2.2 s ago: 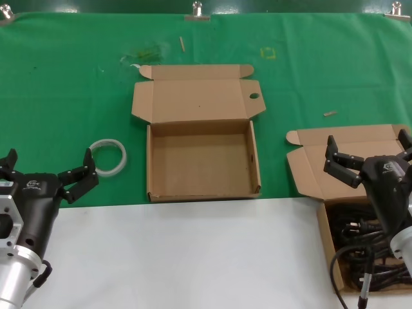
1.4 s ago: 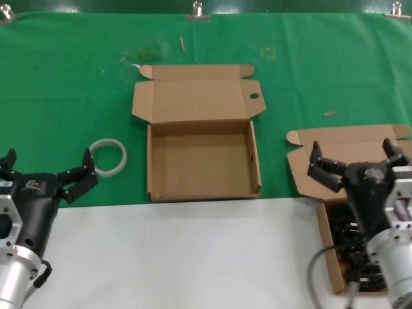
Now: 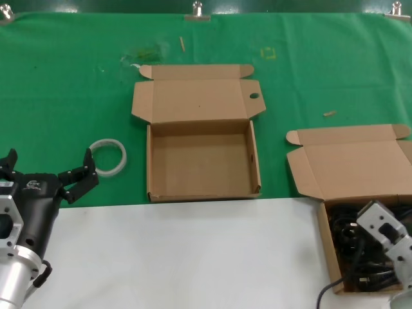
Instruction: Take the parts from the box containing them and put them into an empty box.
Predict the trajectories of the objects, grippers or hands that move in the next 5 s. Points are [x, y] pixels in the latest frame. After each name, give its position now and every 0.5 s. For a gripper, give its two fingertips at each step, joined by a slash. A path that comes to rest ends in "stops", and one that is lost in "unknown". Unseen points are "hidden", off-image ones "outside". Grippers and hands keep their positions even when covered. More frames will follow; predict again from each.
bundled black power cord: [382, 232] [382, 232] [382, 232] [382, 231] [382, 227] [382, 221] [388, 212] [399, 203] [362, 144] [303, 142] [244, 139]
robot's right gripper: [374, 234]/outside [402, 242]/outside [382, 244]/outside [374, 241]/outside [377, 236]/outside [378, 231]/[401, 208] [386, 224]/[395, 215] [397, 214]/[402, 210] [359, 154]/[362, 151] [238, 117]/[241, 114] [204, 144]/[206, 141]

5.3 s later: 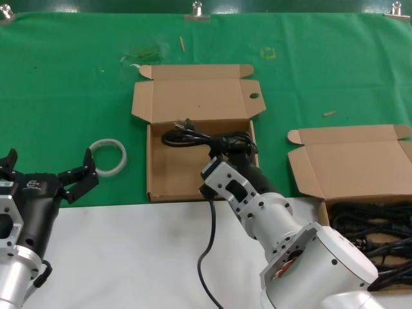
bundled black power cord: [209, 138] [207, 158] [206, 178] stops
robot's right gripper: [211, 146]/[214, 144] [211, 147]/[216, 142] [208, 151]/[220, 138] [206, 156]/[239, 127] [225, 144]/[276, 115] [247, 134]/[310, 112] [271, 128]/[338, 116] [295, 130]/[361, 126] [308, 136]/[374, 135] stops

